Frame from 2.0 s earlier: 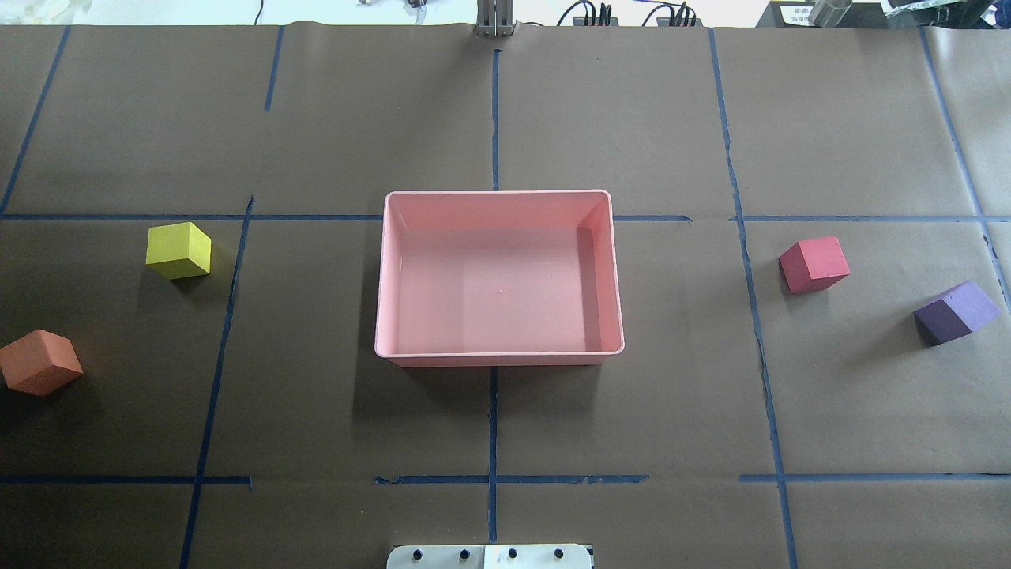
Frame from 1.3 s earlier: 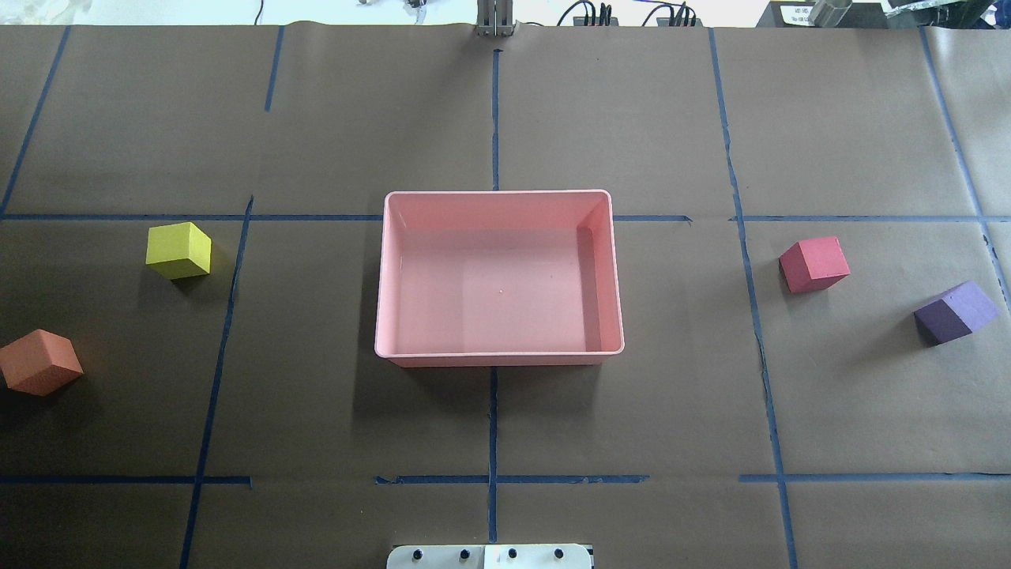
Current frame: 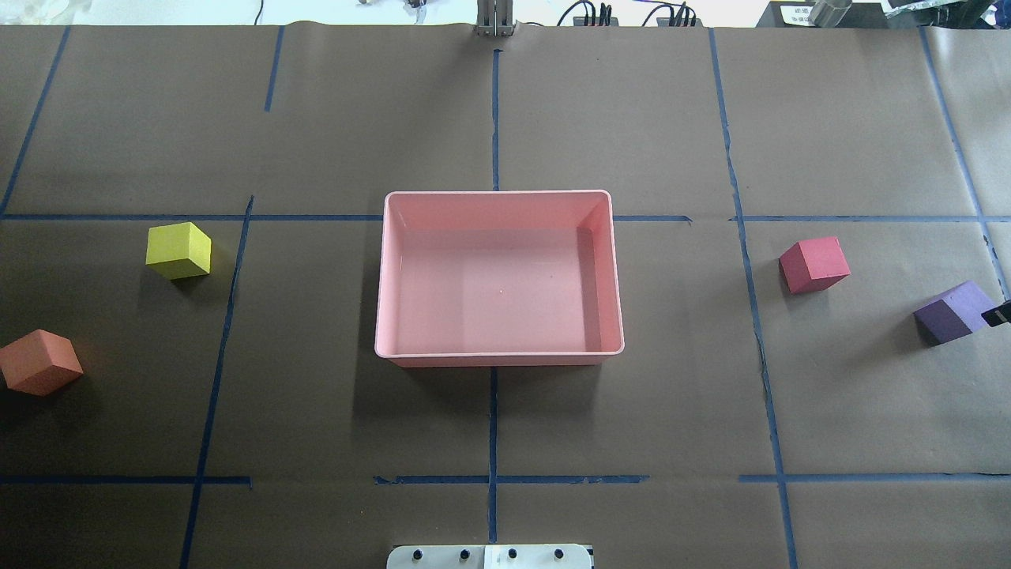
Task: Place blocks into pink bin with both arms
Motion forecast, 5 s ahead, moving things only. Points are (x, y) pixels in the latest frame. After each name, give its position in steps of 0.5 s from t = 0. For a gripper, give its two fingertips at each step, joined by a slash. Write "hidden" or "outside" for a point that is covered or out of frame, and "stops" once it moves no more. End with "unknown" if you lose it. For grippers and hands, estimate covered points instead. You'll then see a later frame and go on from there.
purple block: (956, 311) (956, 311) (952, 312) (900, 309) (825, 303) (731, 301) (596, 308) (547, 315) (540, 323) (534, 330) (534, 330)
robot's right gripper: (992, 317)/outside (961, 312)/(1001, 286) (944, 326)/(983, 299) (932, 316)/(957, 296) (870, 306)/(895, 291) (688, 309)/(716, 303) (549, 303)/(582, 301) (528, 307)/(578, 305) (577, 268)/(633, 273) (707, 234)/(759, 238) (769, 239)/(822, 235)

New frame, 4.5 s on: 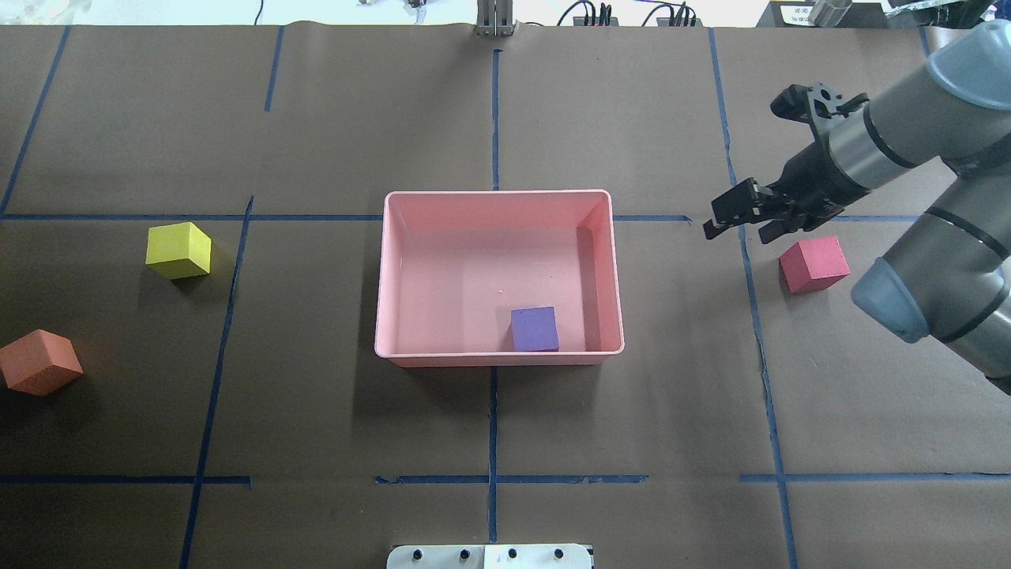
red block: (814, 264) (814, 264) (814, 264) (814, 264) (814, 264) (812, 265) (810, 266) (758, 237) (665, 201) (564, 248) (550, 253)
robot's right gripper: (707, 234)/(759, 238) (769, 239)/(822, 235) (775, 252)/(828, 247) (782, 250)/(836, 245) (800, 260)/(853, 253) (794, 271)/(844, 263) (791, 275)/(828, 268) (739, 250)/(773, 243) (643, 219)/(677, 211) (549, 258)/(587, 250) (534, 256)/(576, 249)

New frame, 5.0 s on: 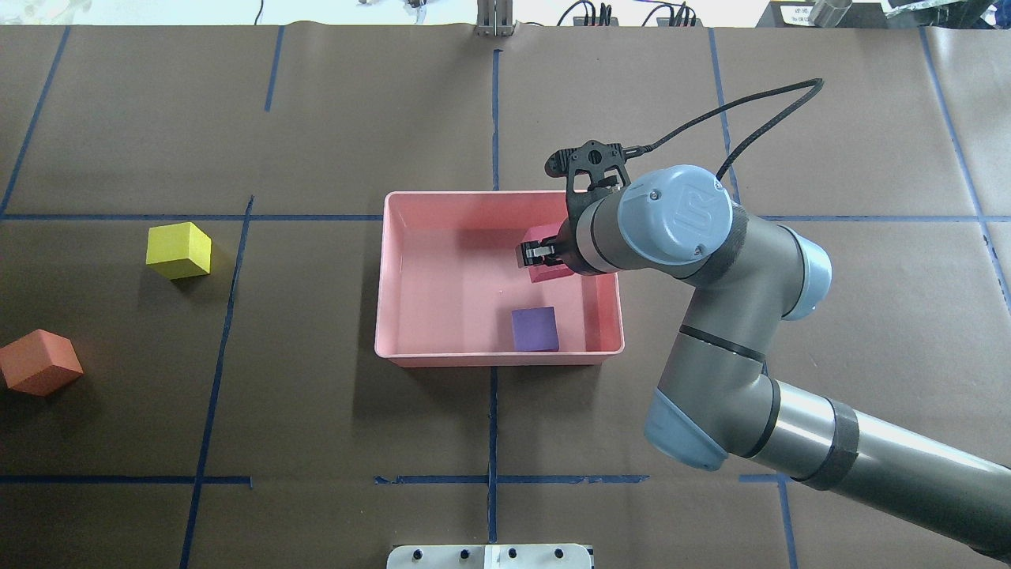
red block: (550, 253) (540, 277) stops
orange block: (40, 362) (40, 362) (40, 362) (40, 362) (40, 362) (40, 362) (50, 365) (113, 343) (278, 287) (403, 280) (414, 292)
robot's left gripper: outside outside outside outside outside/(34, 330) outside/(44, 351) (5, 373)/(66, 360) (77, 347)/(114, 339) (281, 282)/(314, 264) (385, 284)/(426, 260) (347, 276)/(402, 243)
robot's right gripper: (534, 256)/(576, 249) (552, 233)/(602, 227) (677, 206)/(727, 197) (799, 195)/(847, 181) (818, 196)/(866, 180) (820, 196)/(868, 180) (824, 197)/(872, 181) (826, 200)/(874, 183) (830, 203)/(879, 187) stops

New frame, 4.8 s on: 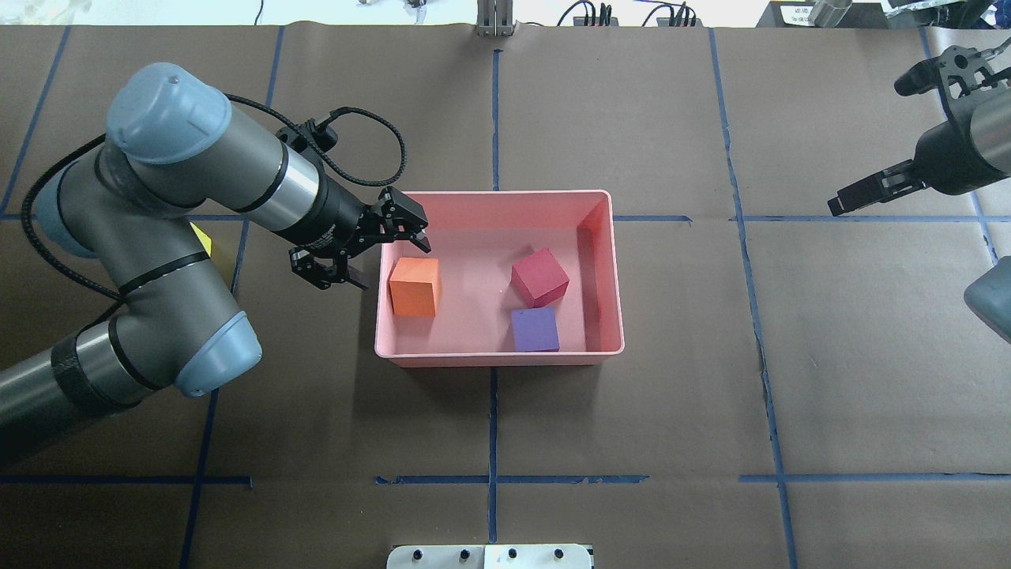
yellow block: (179, 250) (179, 250) (179, 250) (179, 250) (179, 250) (185, 252) (251, 222) (362, 224) (457, 269) (461, 333) (461, 333)
robot's left gripper: (367, 282)/(423, 248) (273, 266)/(329, 243) (169, 235)/(226, 225) (136, 226)/(194, 222) (142, 243)/(199, 238) (159, 258)/(214, 254) (230, 229)/(265, 224) (347, 233)/(382, 216) (435, 277)/(477, 255) (402, 281)/(457, 252) (246, 273)/(302, 258)
robot's right gripper: (833, 208)/(883, 191) (833, 207)/(883, 191) (832, 206)/(882, 189) (835, 208)/(885, 191) (839, 212)/(890, 195) (840, 213)/(891, 196) (839, 213)/(890, 196) (837, 212)/(888, 195) (838, 213)/(889, 195) (841, 214)/(892, 197) (879, 213)/(934, 195)

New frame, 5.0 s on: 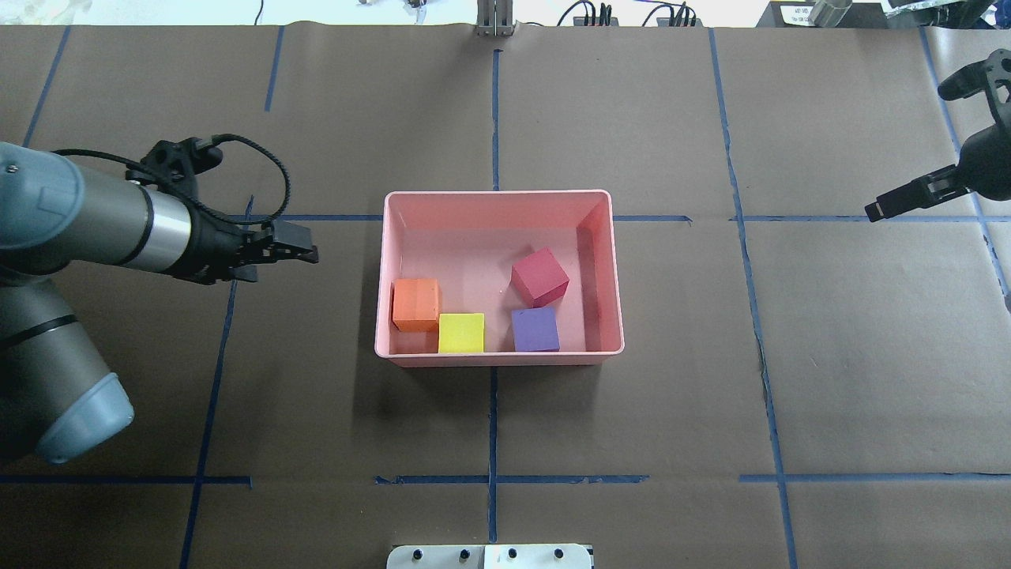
robot's left gripper: (246, 273)/(302, 258) (43, 268)/(104, 277) outside outside outside outside outside stops
robot's right gripper: (879, 213)/(934, 195) (991, 211)/outside outside outside outside outside outside outside outside outside outside

